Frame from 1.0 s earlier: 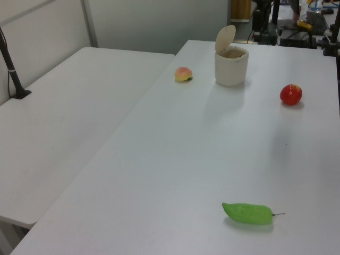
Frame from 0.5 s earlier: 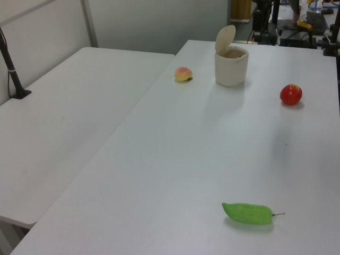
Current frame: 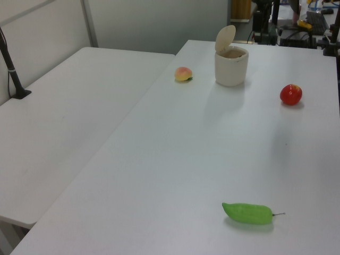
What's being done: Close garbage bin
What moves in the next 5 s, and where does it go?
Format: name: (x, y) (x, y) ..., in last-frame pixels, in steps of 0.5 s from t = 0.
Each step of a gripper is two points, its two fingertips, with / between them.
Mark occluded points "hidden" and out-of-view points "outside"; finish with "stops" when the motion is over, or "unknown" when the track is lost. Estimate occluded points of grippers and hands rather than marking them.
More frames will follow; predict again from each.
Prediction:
beige garbage bin lid: (225, 39) (225, 39) (225, 39) (225, 39) (225, 39) (225, 39) (225, 39) (226, 40) (228, 43) (230, 49) (231, 52)
gripper: (265, 31)/(258, 42) (262, 38)/(260, 42) (263, 38)/(263, 38) (257, 27)/(257, 27) (248, 18)/(248, 18) (240, 12)/(240, 12) (231, 17)/(231, 17) (224, 26)/(224, 26) (228, 38)/(227, 38) (236, 48)/(236, 48) (237, 53)/(237, 53)

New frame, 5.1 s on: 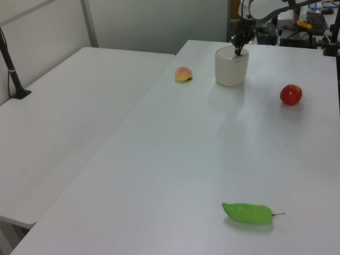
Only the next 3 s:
gripper: (238, 53)/(237, 53) (237, 54)/(237, 54) (238, 52)/(238, 52) (233, 45)/(233, 45) (239, 53)/(239, 53) (252, 47)/(252, 48) (258, 40)/(253, 49)

